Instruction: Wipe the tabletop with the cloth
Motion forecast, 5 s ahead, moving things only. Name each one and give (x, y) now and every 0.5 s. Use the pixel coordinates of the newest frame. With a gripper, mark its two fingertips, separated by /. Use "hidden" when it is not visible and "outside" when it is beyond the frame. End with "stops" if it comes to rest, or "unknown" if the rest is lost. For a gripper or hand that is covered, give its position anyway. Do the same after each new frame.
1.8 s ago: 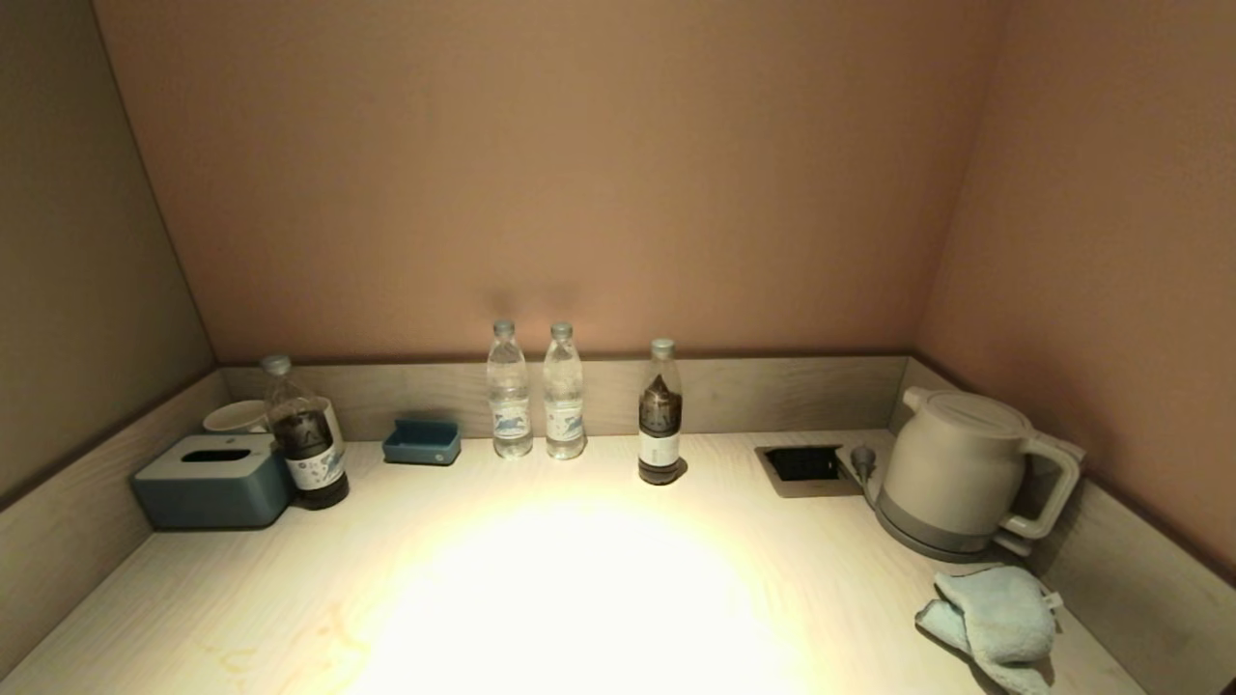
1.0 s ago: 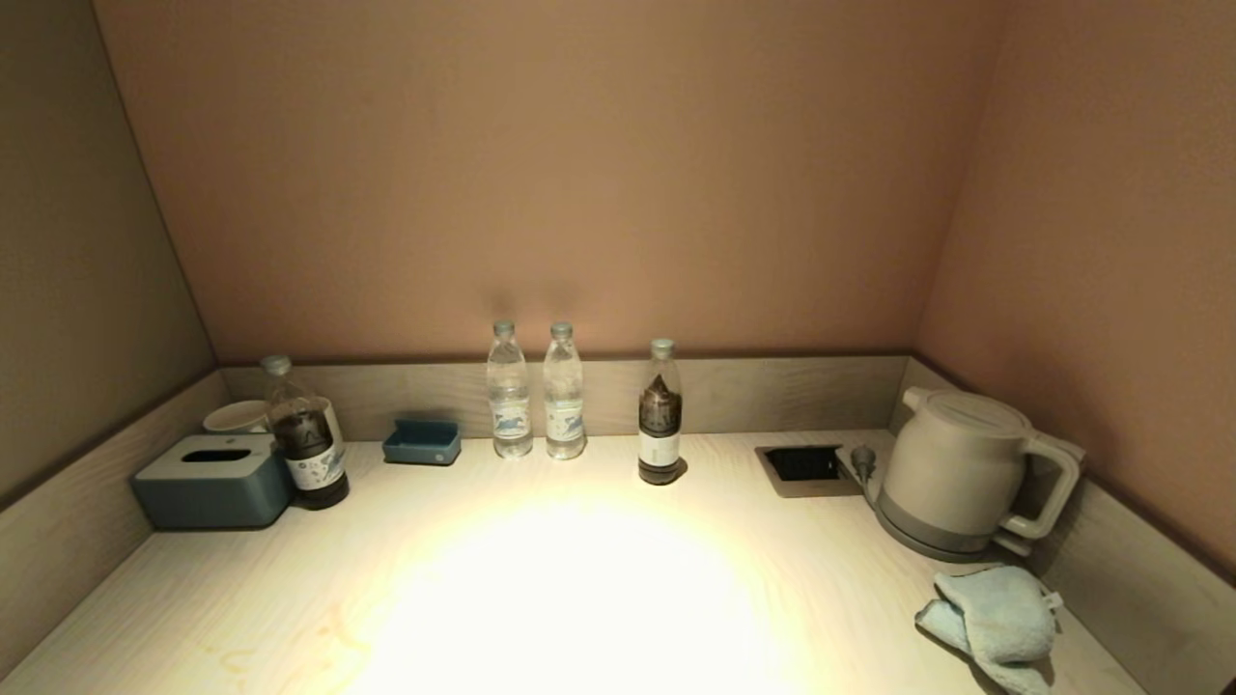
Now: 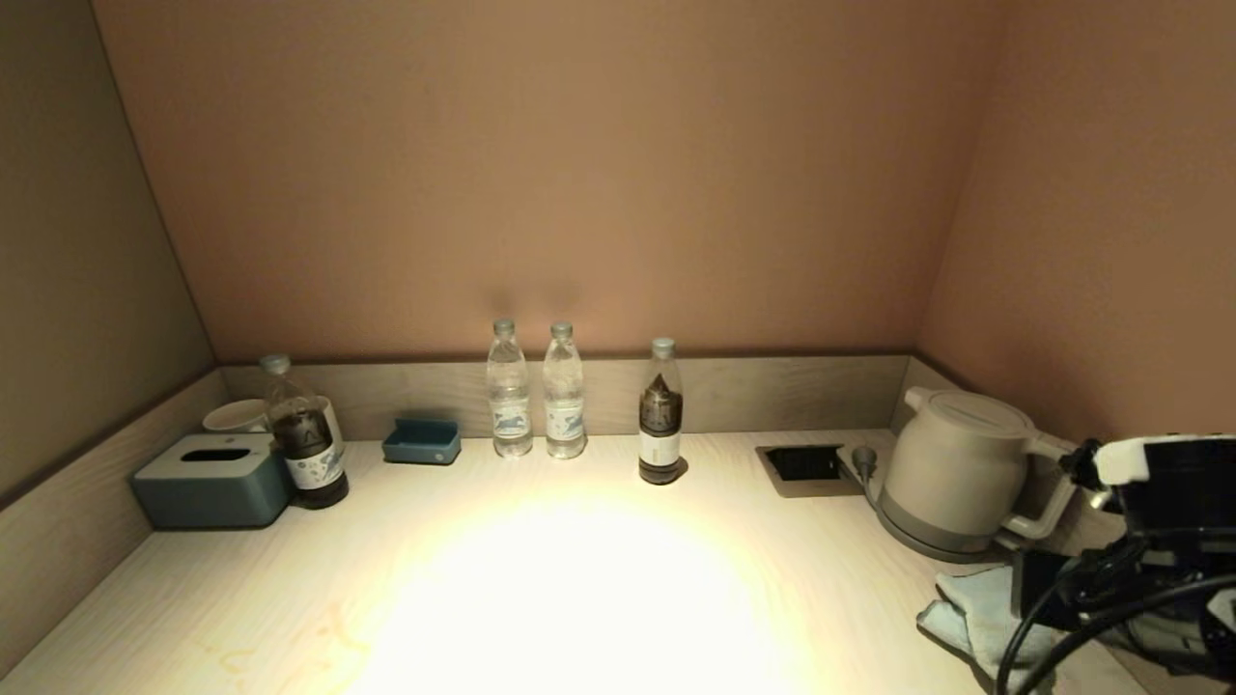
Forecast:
light blue cloth: (993, 624) (993, 624) (993, 624) (993, 624) (992, 624) (991, 624) (973, 614) (823, 551) (673, 487) (582, 505) (501, 536)
right gripper: (1006, 589)/(1043, 577) (974, 602)/(1041, 594) (964, 614)/(1035, 606) (960, 621)/(1028, 613) (972, 622)/(1009, 616) (981, 622)/(997, 618) (970, 595)/(985, 591) (815, 536)/(828, 528) (660, 477)/(672, 466) (570, 496)/(582, 485) (489, 527)/(502, 517)

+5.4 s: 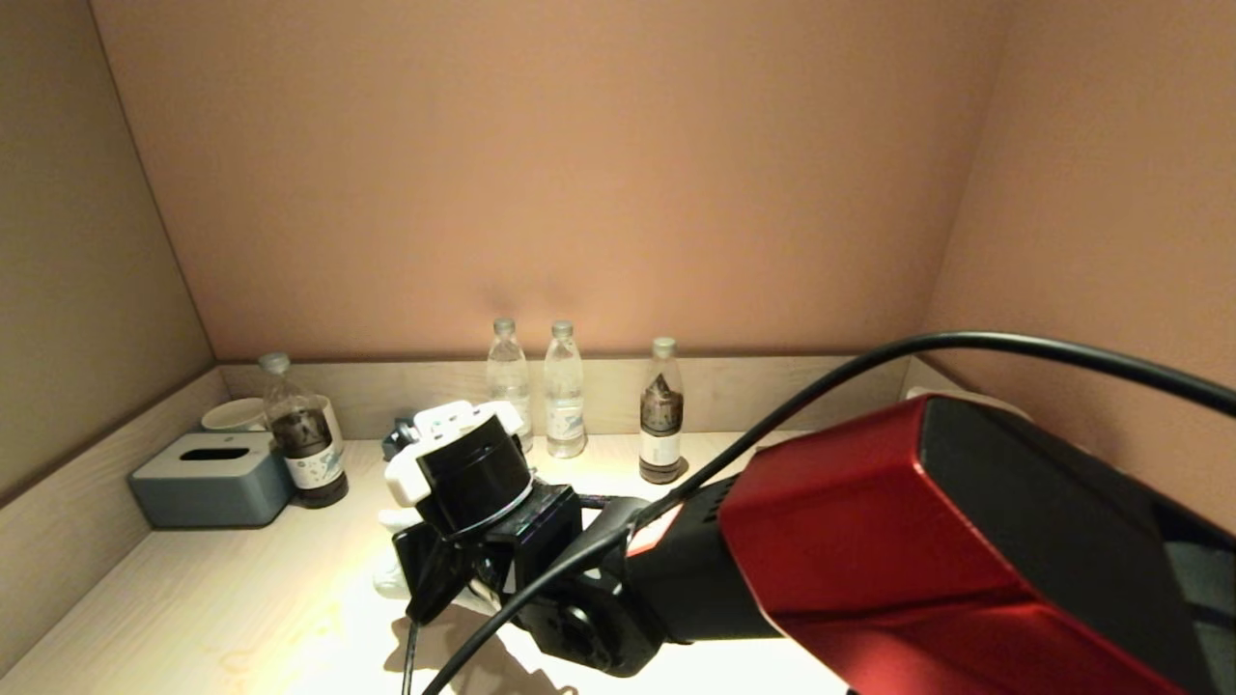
light blue cloth: (436, 560) (389, 570) (360, 621) (358, 660) (372, 650) (426, 609) (451, 589) (434, 598) (386, 630) (371, 641) (422, 607)
right gripper: (425, 552)/(438, 543) (378, 565)/(392, 555) (350, 616)/(363, 606) (347, 653)/(361, 643) (365, 646)/(379, 636) (419, 607)/(433, 599) (442, 588)/(456, 580) (424, 596)/(438, 588) (376, 634)/(389, 625) (359, 647)/(372, 637) (408, 606)/(424, 596)

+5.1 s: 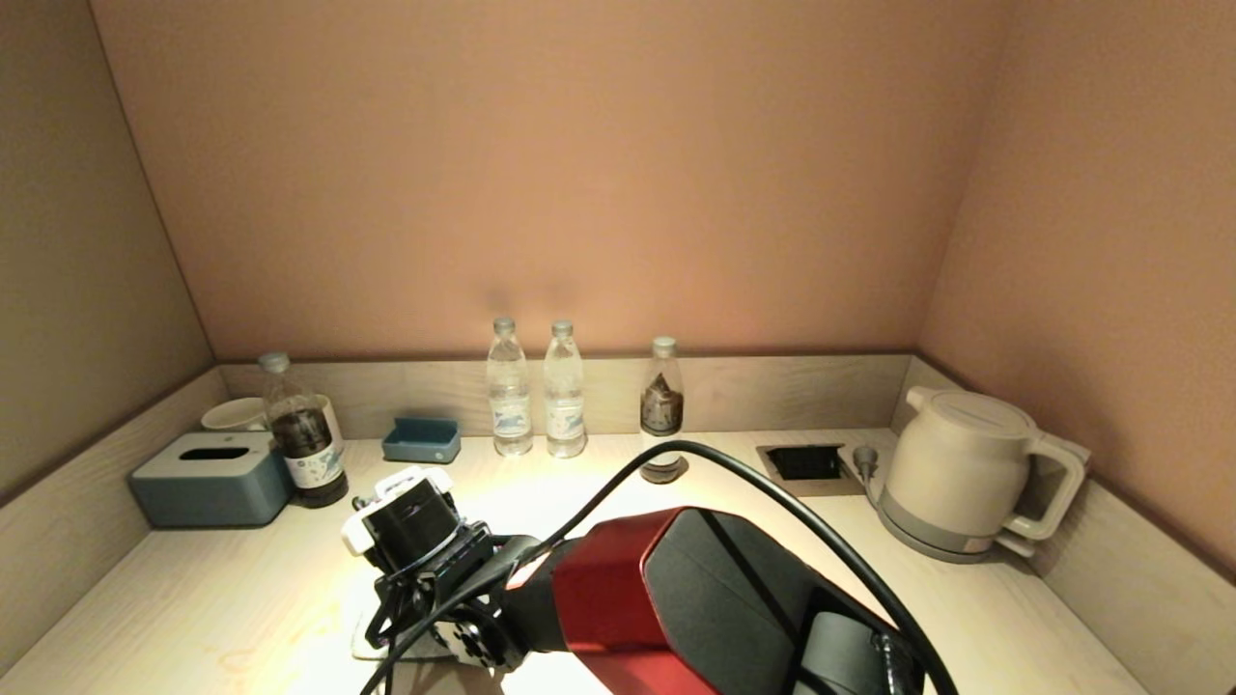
right gripper: (415, 600)/(431, 591) (433, 563)/(463, 544) (455, 519)/(498, 491) (542, 442)/(589, 417) (968, 330)/(1012, 328) outside outside outside outside outside outside

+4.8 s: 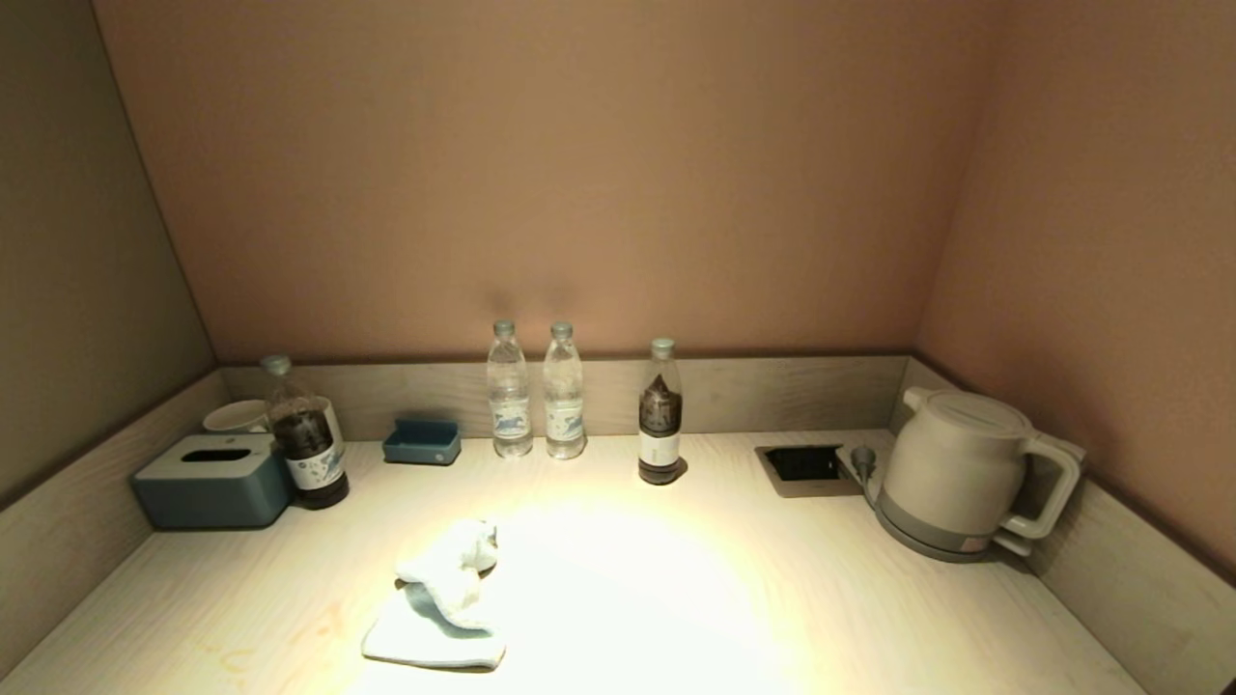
left gripper: outside outside outside outside outside (185, 651)/(190, 647) (328, 607)/(335, 601) (369, 576)/(381, 568) (378, 582)/(425, 563) (407, 568)/(470, 542) (412, 575)/(475, 550)

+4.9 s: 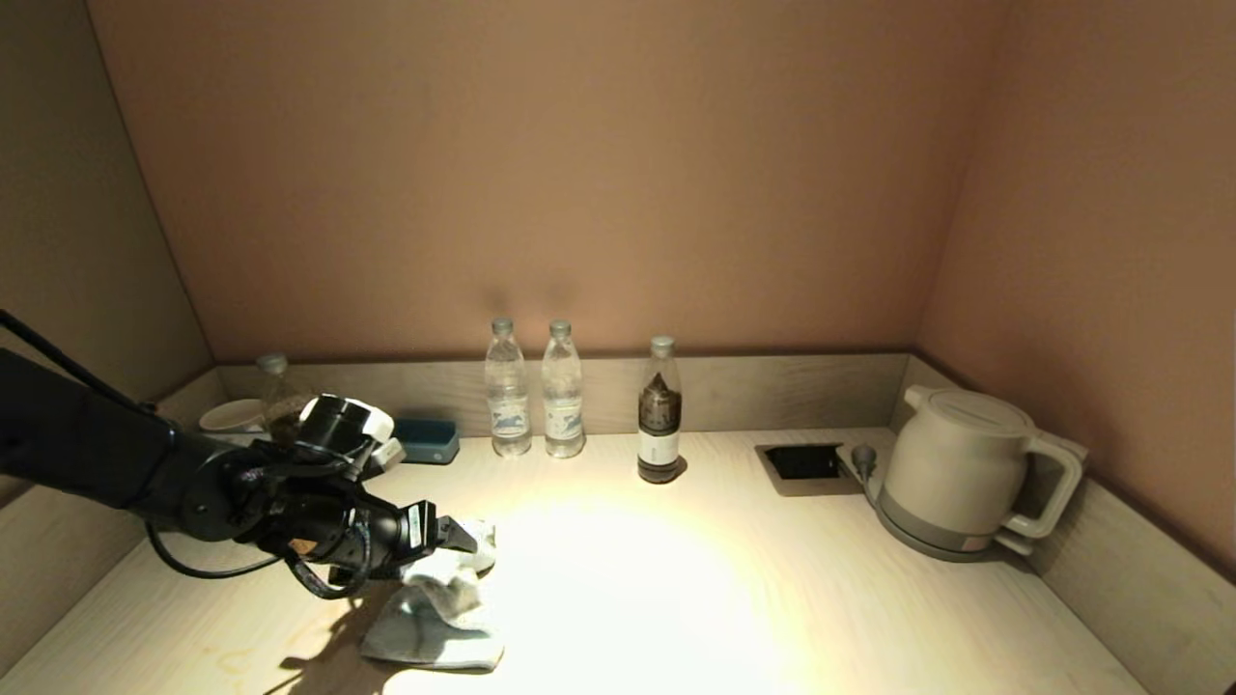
light blue cloth: (440, 602) (440, 602) (439, 602) (435, 602) (422, 605) (383, 606) (336, 605) (289, 619) (308, 633) (327, 648) (395, 641)
left gripper: (411, 573)/(477, 546) (413, 580)/(470, 561) (415, 587)/(463, 575) (423, 589)/(445, 584) (410, 596)/(426, 594) (371, 598)/(387, 597) (324, 597)/(339, 598) (276, 609)/(291, 611) (295, 628)/(311, 629) (315, 647)/(330, 647) (385, 641)/(400, 641)

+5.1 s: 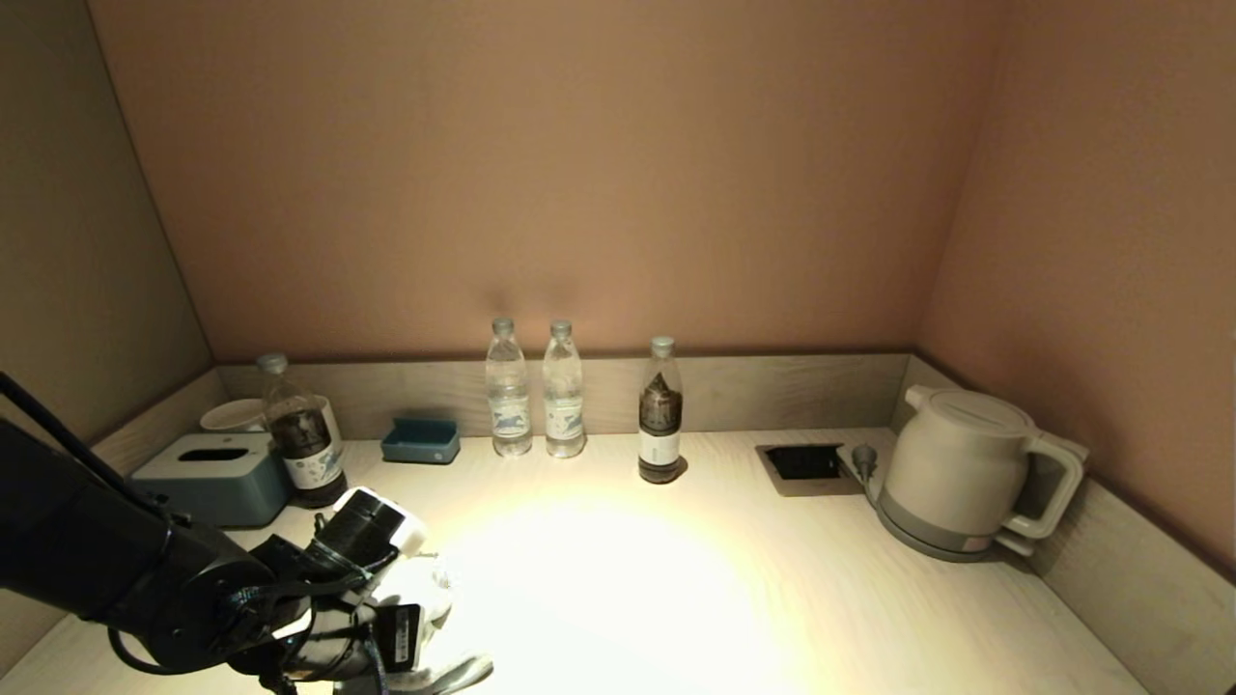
light blue cloth: (406, 639) (431, 606) (398, 565) (359, 542) (373, 542) (442, 565) (431, 581) (352, 572) (324, 583) (276, 632) (241, 660)
left gripper: (396, 639)/(411, 639) (425, 594)/(440, 596) (391, 555)/(406, 557) (350, 533)/(366, 535) (368, 534)/(383, 536) (441, 557)/(456, 560) (421, 568)/(436, 569) (338, 559)/(354, 561) (311, 571)/(326, 573) (258, 621)/(274, 623) (224, 660)/(240, 662)

